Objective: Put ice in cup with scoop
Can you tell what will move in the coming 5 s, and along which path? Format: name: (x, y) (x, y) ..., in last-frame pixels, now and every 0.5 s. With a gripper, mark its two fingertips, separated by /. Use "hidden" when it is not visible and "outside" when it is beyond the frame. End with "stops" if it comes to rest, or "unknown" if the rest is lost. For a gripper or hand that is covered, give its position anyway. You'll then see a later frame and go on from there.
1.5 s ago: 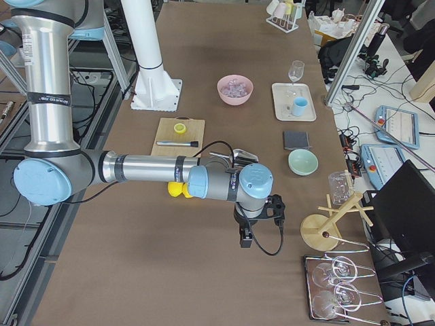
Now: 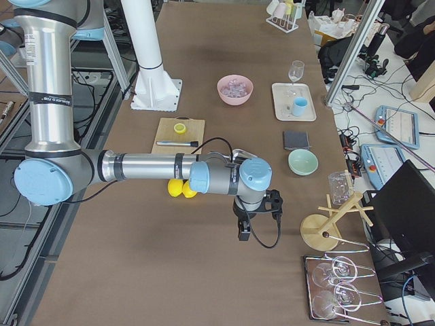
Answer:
metal scoop: (239, 158) (239, 158) (239, 158) (239, 158) (239, 158) (239, 158) (239, 158) (239, 158) (239, 158) (244, 147) (250, 132)
robot's left gripper: outside/(245, 1) outside/(246, 4) (249, 22)/(242, 24) (247, 41)/(237, 42) (244, 58)/(231, 58) (244, 69)/(230, 70) (244, 79)/(230, 80) (244, 84)/(230, 85) (245, 87)/(231, 88) stops
robot's right gripper: (239, 212)/(241, 237) (247, 187)/(248, 208) (238, 157)/(235, 174) (230, 143)/(224, 158) (222, 147)/(217, 160) (216, 149)/(212, 161) (216, 151)/(212, 163) (218, 153)/(216, 161) (219, 154)/(218, 158) (223, 149)/(222, 152) (228, 138)/(229, 142)

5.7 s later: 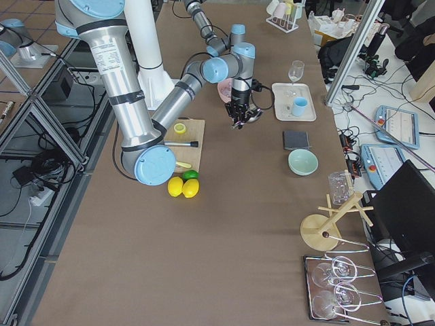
metal scoop: (249, 117) (241, 100) (238, 93) (238, 91) (238, 89) (239, 89) stops
robot's right gripper: (236, 124)/(240, 126) (234, 110)/(238, 111) (232, 100)/(237, 101) (234, 94)/(238, 96) (234, 94)/(238, 96) (236, 94)/(240, 95) (237, 94)/(241, 96) stops

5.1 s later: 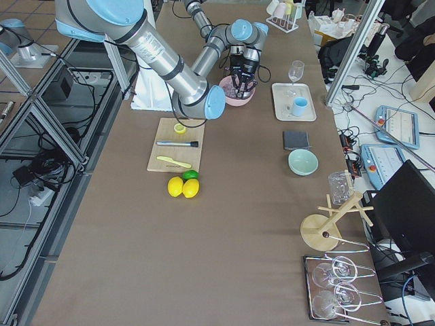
robot's right gripper: (237, 98)/(241, 99) (235, 99)/(238, 100) (234, 99)/(238, 100) (232, 98)/(236, 99) (231, 99)/(235, 100) (232, 101)/(236, 102) (233, 96)/(237, 97) (233, 88)/(237, 89) (231, 89)/(235, 90) (229, 91)/(233, 92) (232, 94)/(235, 96)

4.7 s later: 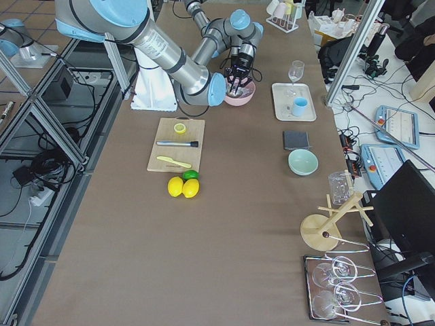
metal scoop: (235, 90) (237, 89) (239, 89) (241, 88) (243, 88) (244, 88) (244, 88) (245, 88) (246, 89) (251, 85) (261, 76)
pink bowl of ice: (237, 90) (237, 90) (239, 90) (241, 90) (243, 90) (245, 90) stops
robot's left gripper: (245, 89)/(231, 89) (245, 89)/(231, 89) (245, 89)/(231, 89) (245, 89)/(231, 89) (245, 89)/(231, 89) (245, 89)/(231, 89) (247, 89)/(233, 89) (250, 86)/(237, 86) (251, 86)/(238, 86) (254, 83)/(241, 82) (258, 79)/(244, 78)
robot's right gripper: (230, 92)/(234, 94) (232, 94)/(236, 96) (233, 96)/(237, 97) (233, 97)/(236, 98) (233, 97)/(237, 99) (234, 97)/(237, 98) (232, 97)/(236, 99) (233, 98)/(236, 99) (234, 100)/(237, 101) (234, 100)/(238, 101) (246, 91)/(249, 93)

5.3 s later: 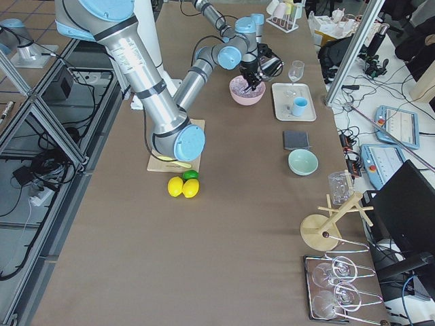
metal scoop: (267, 71) (273, 84) (280, 98) (284, 106) (284, 101) (285, 96) (286, 95) (286, 94) (288, 93) (291, 94) (290, 103)
robot's left gripper: (260, 77)/(246, 77) (270, 58)/(256, 59) (274, 24)/(263, 28) (267, 3)/(260, 7) outside outside outside/(253, 0) outside/(250, 3) stops
robot's right gripper: (251, 88)/(254, 90) (251, 104)/(253, 107) (260, 114)/(262, 117) (268, 108)/(270, 111) (267, 101)/(270, 104) (270, 98)/(273, 100) (273, 95)/(275, 97) (274, 94)/(276, 97) (275, 93)/(277, 95) (276, 94)/(279, 96) (266, 112)/(268, 115)

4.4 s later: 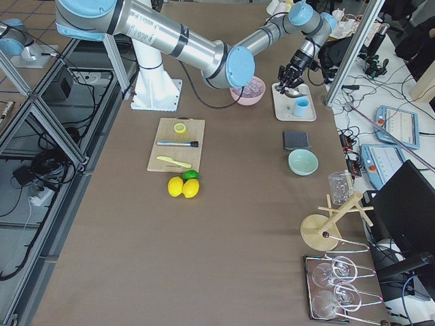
metal scoop: (291, 92) (290, 101) (279, 116) (261, 133) (247, 147) (243, 151) (239, 155) (240, 157) (240, 157) hidden hidden
robot's right gripper: (277, 92)/(280, 94) (270, 107)/(272, 110) (246, 131)/(247, 135) (232, 141)/(232, 145) (222, 144)/(222, 148) (218, 150)/(218, 153) (217, 153)/(217, 156) (218, 152)/(218, 156) (229, 146)/(228, 159) (258, 154)/(256, 171) (263, 182)/(264, 204)

